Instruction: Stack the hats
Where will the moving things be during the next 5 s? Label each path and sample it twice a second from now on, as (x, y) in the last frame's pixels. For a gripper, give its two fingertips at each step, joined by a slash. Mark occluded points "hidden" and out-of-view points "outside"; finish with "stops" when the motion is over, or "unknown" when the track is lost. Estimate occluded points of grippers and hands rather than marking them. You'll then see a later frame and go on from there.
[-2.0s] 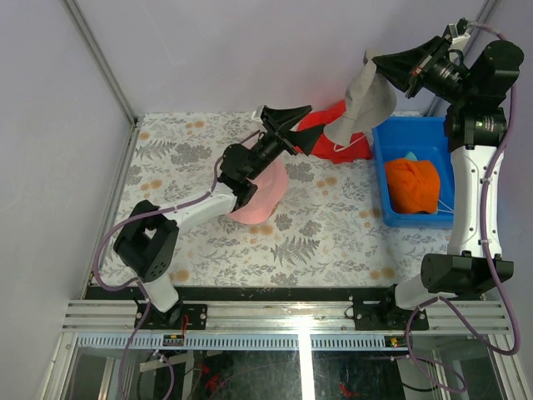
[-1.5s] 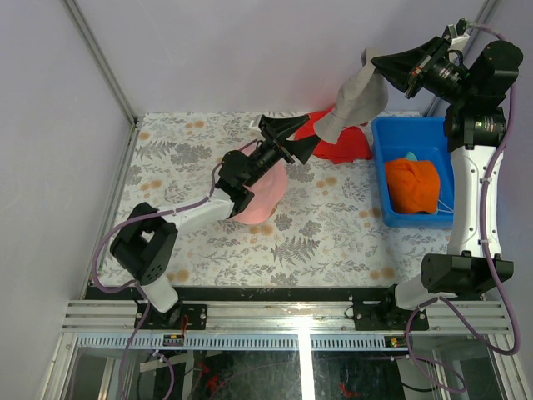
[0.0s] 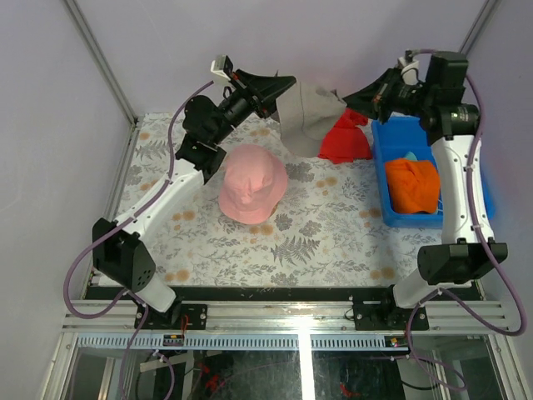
gray bucket hat: (308, 118) (289, 133) (272, 146) (263, 151) (261, 156) (249, 170) (250, 175) (253, 177) stops
robot's left gripper: (294, 79)/(294, 77) (274, 102)/(274, 101) (253, 121)/(252, 119) (238, 127)/(238, 126) (235, 132)/(235, 131) (220, 152)/(220, 152) (219, 169)/(219, 169) (221, 184)/(221, 184) (221, 185)/(222, 182) (224, 184)/(224, 183) (225, 182)/(225, 181)
robot's right gripper: (341, 101)/(341, 101) (316, 112)/(316, 112) (297, 123)/(297, 123) (286, 129)/(286, 129) (283, 134)/(283, 134) (268, 150)/(268, 150) (259, 155)/(259, 155) (259, 147)/(269, 152) (297, 158)/(304, 164) (290, 158)/(295, 164) (288, 163)/(293, 170)

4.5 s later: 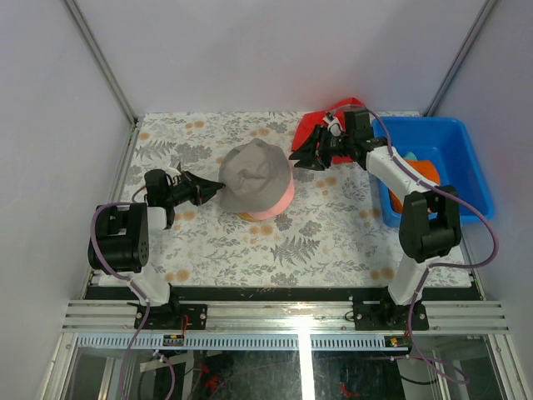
gray bucket hat: (253, 177) (254, 177) (255, 177) (256, 177) (259, 181) (260, 179) (260, 180) (260, 180) (260, 179) (262, 182) (263, 183)
robot's left gripper: (224, 184)/(224, 183) (225, 182)/(225, 181) (227, 182)/(227, 181) (228, 184)/(228, 184) (233, 187)/(233, 187) (231, 188)/(231, 183) (217, 178)/(218, 171) (223, 165)/(223, 158) (228, 164)/(229, 160) (231, 174)/(231, 174) (229, 184)/(229, 184)
robot's right gripper: (290, 158)/(295, 165) (288, 163)/(293, 170) (284, 166)/(288, 173) (284, 173)/(284, 173) (288, 179)/(288, 179) (290, 172)/(290, 172) (294, 171)/(297, 175) (297, 169)/(300, 175) (297, 169)/(300, 176) (297, 174)/(301, 180) (300, 179)/(304, 187)

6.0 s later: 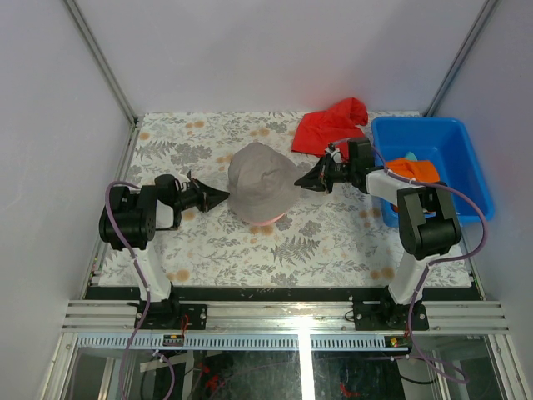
orange bucket hat: (412, 186) (412, 186) (412, 186) (412, 186) (412, 186) (412, 186) (412, 186) (412, 186) (410, 179) (401, 149) (398, 130)
robot's left gripper: (229, 193)/(229, 192) (229, 196)/(230, 196) (228, 183)/(228, 182) (218, 194)/(219, 187) (201, 179)/(203, 172) (201, 184)/(204, 177) (202, 185)/(204, 179) (202, 186)/(205, 180) (202, 186)/(204, 181) (197, 160)/(199, 155) (234, 144)/(235, 137)
robot's right gripper: (296, 185)/(296, 185) (297, 191)/(297, 191) (300, 195)/(302, 198) (314, 176)/(321, 182) (378, 145)/(394, 153) (385, 173)/(401, 179) (397, 180)/(410, 186) (389, 186)/(402, 193) (398, 175)/(398, 175) (417, 126)/(417, 126) (406, 102)/(406, 102)

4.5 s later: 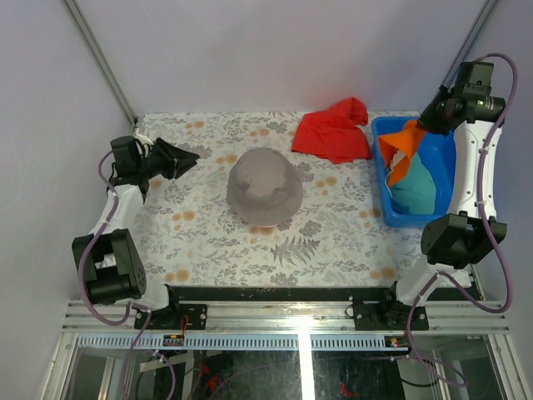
orange bucket hat: (401, 149) (398, 130) (359, 112) (343, 101) (346, 105) (339, 95) (310, 118) (299, 122) (286, 136) (281, 141) (279, 142)
robot's left gripper: (197, 160)/(199, 155) (234, 144)/(235, 137) (284, 131)/(278, 114) (315, 117)/(307, 98) (327, 117)/(319, 98) (324, 113)/(324, 112) (293, 89)/(293, 89) (277, 101)/(277, 100) (260, 126)/(260, 126) (250, 125)/(250, 124) (251, 118)/(251, 118)
robot's right gripper: (417, 126)/(417, 126) (406, 103)/(406, 103) (364, 76)/(364, 76) (351, 66)/(351, 66) (351, 69)/(351, 69) (335, 76)/(335, 76) (324, 90)/(324, 90) (308, 97)/(308, 97) (289, 117)/(289, 117) (277, 124)/(277, 124) (278, 123)/(278, 123)

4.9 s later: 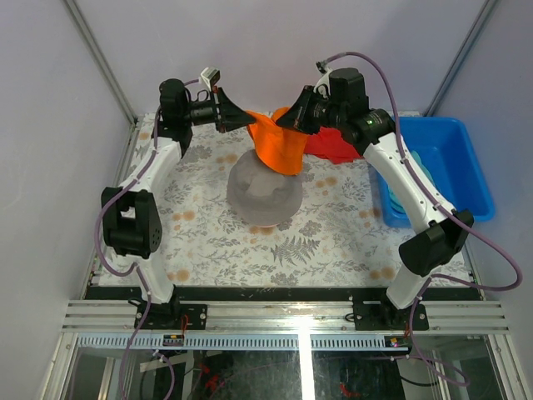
orange bucket hat: (280, 140) (272, 156) (263, 164) (259, 166) (259, 167) (259, 168) (259, 168) (260, 169) (262, 178) stops
robot's left gripper: (252, 117)/(252, 117) (239, 148)/(239, 148) (229, 177)/(229, 177) (226, 186)/(226, 186) (236, 190)/(236, 190) (237, 192)/(237, 192) (237, 193)/(237, 192) (237, 193)/(237, 193) (238, 203)/(238, 203) (239, 212)/(239, 212) (238, 200)/(238, 200)
robot's right gripper: (278, 123)/(278, 123) (266, 144)/(266, 144) (253, 167)/(253, 167) (262, 165)/(273, 166) (302, 169)/(310, 177) (294, 169)/(299, 180) (292, 171)/(297, 183) (286, 178)/(287, 181) (293, 193)/(293, 193) (293, 198)/(293, 198) (299, 192)/(303, 197)

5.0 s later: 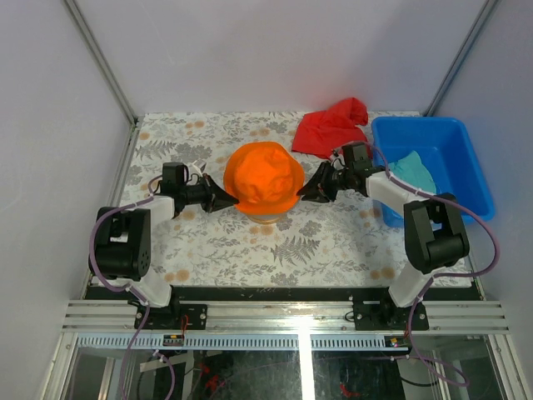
robot's left gripper: (239, 200)/(239, 200) (233, 194)/(233, 194) (227, 177)/(227, 177) (227, 175)/(227, 174) (227, 175)/(227, 174) (228, 177)/(228, 177) (231, 194)/(231, 194) (232, 194)/(232, 193) (232, 194)/(232, 193) (227, 189)/(230, 182) (221, 183)/(224, 175)
robot's right gripper: (298, 193)/(302, 198) (307, 172)/(313, 177) (296, 159)/(303, 166) (292, 151)/(297, 158) (288, 154)/(292, 161) (287, 159)/(287, 159) (289, 171)/(289, 171) (290, 175)/(292, 177) (293, 188)/(296, 192) (305, 178)/(311, 181) (335, 177)/(344, 181)

